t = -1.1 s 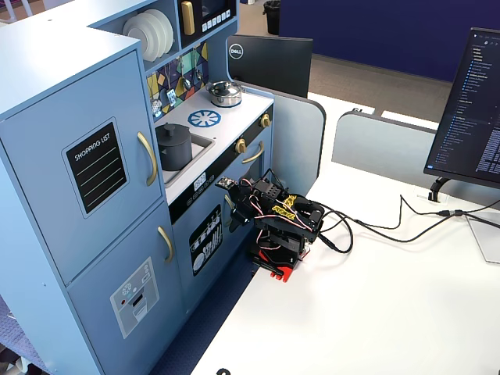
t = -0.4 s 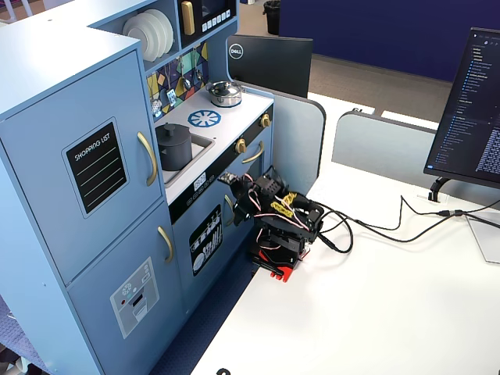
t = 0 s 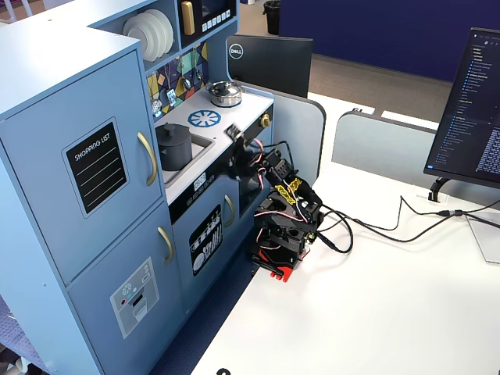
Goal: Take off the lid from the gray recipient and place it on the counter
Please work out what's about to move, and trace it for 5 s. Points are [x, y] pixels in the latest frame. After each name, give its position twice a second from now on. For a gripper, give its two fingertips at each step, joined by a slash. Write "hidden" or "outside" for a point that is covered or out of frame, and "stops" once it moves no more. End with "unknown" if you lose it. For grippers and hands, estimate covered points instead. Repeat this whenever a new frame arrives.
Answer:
gray round lid: [171, 134] [171, 134] [172, 134] [173, 135] [171, 134] [171, 132] [170, 130] [171, 123] [187, 109] [202, 109] [215, 111]
black robot gripper: [209, 175]/[212, 173] [194, 141]/[202, 134] [180, 139]/[190, 131] [171, 137]/[181, 129] [165, 136]/[175, 126] [162, 134]/[171, 126] [162, 131]/[168, 127] [164, 120]/[170, 116] [182, 105]/[187, 102] [197, 105]/[202, 103] [209, 107]/[215, 106]

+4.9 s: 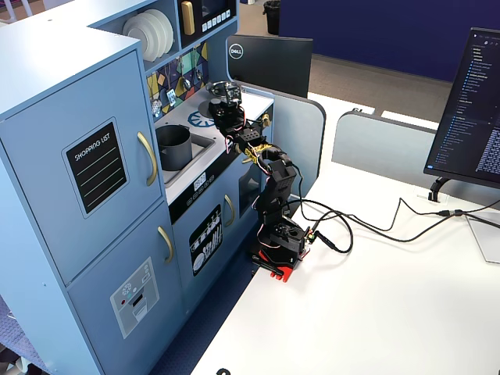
gray round lid: [214, 109] [217, 119] [218, 127] stops
black robot gripper: [209, 105]/[214, 104] [211, 116]/[216, 113] [212, 124]/[217, 122] [208, 124]/[220, 120] [206, 124]/[224, 119] [208, 131]/[224, 127] [211, 144]/[220, 140] [220, 205]/[223, 202] [230, 231]/[233, 228] stops

